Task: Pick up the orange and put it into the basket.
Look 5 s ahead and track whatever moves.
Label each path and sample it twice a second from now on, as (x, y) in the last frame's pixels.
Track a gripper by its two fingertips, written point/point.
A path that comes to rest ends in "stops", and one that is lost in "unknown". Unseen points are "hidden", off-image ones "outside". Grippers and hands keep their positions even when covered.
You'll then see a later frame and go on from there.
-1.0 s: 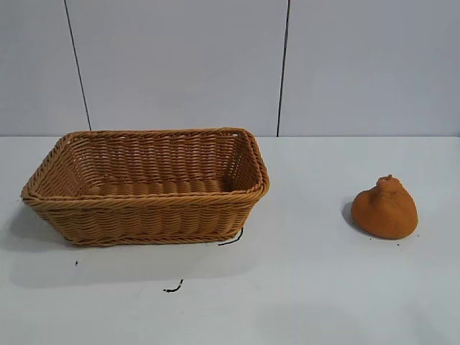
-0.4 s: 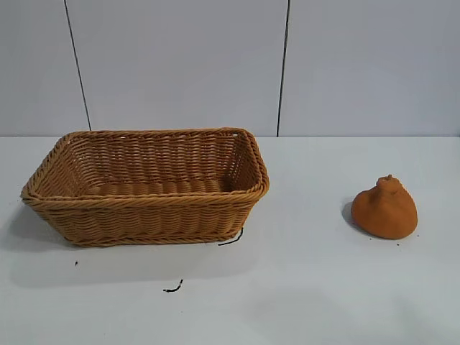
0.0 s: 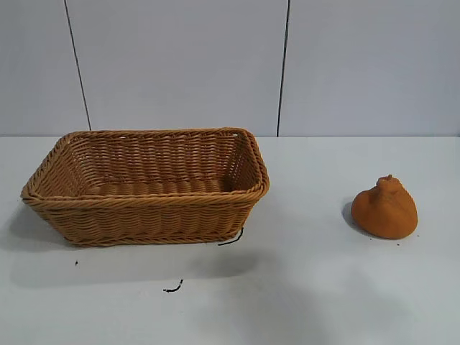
orange with a knobby top: (385, 209) (385, 209) (385, 209) (388, 206) (397, 140) (388, 65) (314, 88) (226, 134) (172, 166) (168, 176) (165, 185)
black robot gripper: outside (394, 91)/(459, 94) (360, 196)/(422, 202) (375, 212)/(412, 204) (389, 150)/(422, 138) (379, 76)/(413, 63) (306, 99)/(338, 86) (220, 146)/(248, 134) (182, 156)/(213, 146) (218, 110)/(262, 105) (265, 72)/(321, 72)

